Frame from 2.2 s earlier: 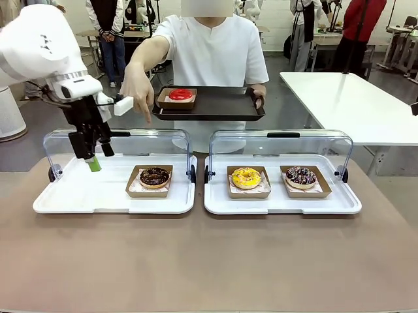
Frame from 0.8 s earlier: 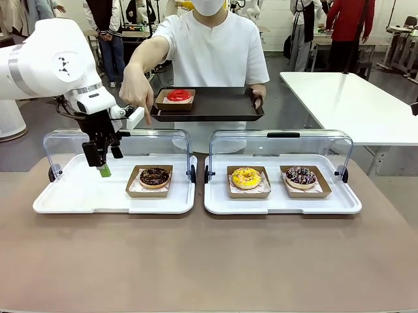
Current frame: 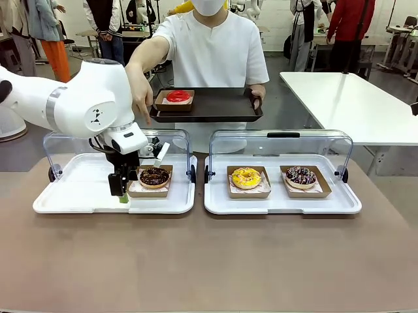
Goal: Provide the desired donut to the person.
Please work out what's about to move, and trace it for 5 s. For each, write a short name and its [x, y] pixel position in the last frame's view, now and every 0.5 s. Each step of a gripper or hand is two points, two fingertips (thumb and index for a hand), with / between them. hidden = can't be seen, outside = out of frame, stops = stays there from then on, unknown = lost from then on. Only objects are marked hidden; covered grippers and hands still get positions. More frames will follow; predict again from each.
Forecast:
chocolate sprinkled donut in paper box: [151, 181] [151, 181] [151, 181] [151, 181] [151, 181] [151, 181] [152, 180] [152, 180] [144, 179] [134, 157] [132, 135]
hand on the left: [150, 105]/[149, 124] [150, 105]/[150, 124] [150, 105]/[150, 124] [151, 105]/[150, 124] [151, 104]/[150, 123] [152, 104]/[151, 123] [153, 104]/[152, 123] [156, 90]/[155, 100] [153, 92]/[151, 99] [154, 96]/[152, 103] [152, 94]/[148, 101]
robot's left gripper: [125, 202]/[134, 181] [127, 202]/[135, 182] [127, 200]/[135, 180] [129, 201]/[137, 182] [129, 202]/[136, 183] [134, 198]/[135, 193] [134, 196]/[135, 195] [135, 195]/[135, 195] [128, 192]/[128, 192] [103, 174]/[103, 174] [105, 125]/[105, 124]

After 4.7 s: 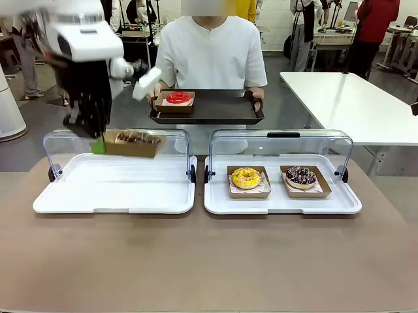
chocolate sprinkled donut in paper box: [131, 143] [133, 130] [135, 118] [136, 111] [136, 111] [151, 103] [202, 84] [208, 93] [207, 104] [207, 107] [208, 109]
red glazed donut in paper box: [175, 102] [171, 100] [167, 99] [162, 103] [158, 108] [155, 111] stops
black serving tray: [206, 107] [204, 106] [202, 105] [200, 109] [196, 115] [193, 117] stops
hand on the left: [154, 95]/[151, 102] [150, 94]/[146, 100] [146, 93]/[140, 98] [140, 94]/[134, 100] [137, 97]/[130, 105] [136, 98]/[129, 107] stops
hand on the right: [253, 95]/[257, 110] [254, 93]/[257, 109] [254, 92]/[257, 108] [255, 96]/[257, 113] [255, 101]/[257, 119] [254, 104]/[256, 121] [255, 103]/[256, 121] stops
robot's left gripper: [101, 152]/[101, 152] [108, 119]/[108, 119] [109, 119]/[109, 119] [109, 120]/[109, 119] [109, 120]/[109, 119] [122, 111]/[123, 111] [181, 91]/[181, 90] [190, 100]/[190, 99] [191, 109]/[191, 109] [191, 118]/[193, 114] [190, 118]/[194, 107]

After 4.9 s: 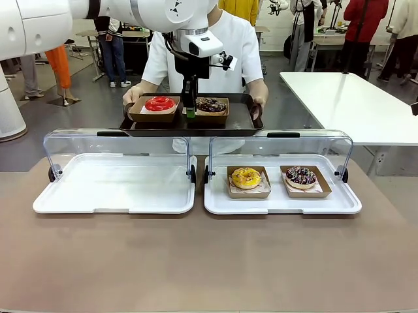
chocolate sprinkled donut in paper box: [208, 109] [207, 109] [207, 108] [205, 107] [203, 103] [202, 103] [207, 101] [230, 98] [265, 92] [299, 87] [317, 89]
red glazed donut in paper box: [155, 108] [155, 108] [154, 108] [155, 106] [155, 102] [153, 102] [158, 100] [185, 99] [232, 97] [278, 95] [308, 98]
black serving tray: [192, 115] [192, 114] [191, 114] [191, 112] [190, 108] [189, 108] [194, 105] [220, 102] [259, 97] [296, 93] [318, 95]
hand on the left: [135, 100]/[127, 106] [134, 100]/[127, 106] [134, 100]/[127, 106] [134, 98]/[127, 104] [134, 95]/[127, 101] [132, 95]/[126, 101] [137, 93]/[131, 100] [162, 96]/[160, 104] [211, 96]/[213, 104] [260, 96]/[265, 103] [298, 100]/[299, 107]
hand on the right: [255, 100]/[255, 119] [254, 100]/[254, 118] [252, 99]/[254, 117] [249, 99]/[253, 116] [245, 95]/[250, 111] [243, 95]/[248, 112] [244, 92]/[251, 107] [259, 89]/[269, 102] [272, 81]/[284, 89] [285, 75]/[295, 78] [300, 79]/[302, 83]
robot's left gripper: [190, 119]/[194, 107] [191, 118]/[194, 106] [190, 117]/[195, 102] [168, 101]/[178, 87] [83, 109]/[103, 91] [61, 150]/[82, 126] [62, 151]/[83, 126] [62, 151]/[83, 126] [62, 150]/[83, 125] [23, 111]/[42, 92] outside

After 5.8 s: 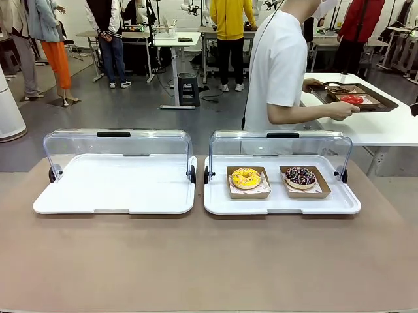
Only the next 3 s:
chocolate sprinkled donut in paper box: [345, 93] [348, 101] [351, 106] stops
red glazed donut in paper box: [357, 102] [360, 110] [362, 117] stops
black serving tray: [353, 97] [355, 107] [357, 112] stops
hand on the left: [359, 108]/[352, 113] [364, 117]/[357, 123] [367, 122]/[362, 129] stops
hand on the right: [323, 84]/[313, 90] [330, 89]/[326, 93] [335, 91]/[329, 96] stops

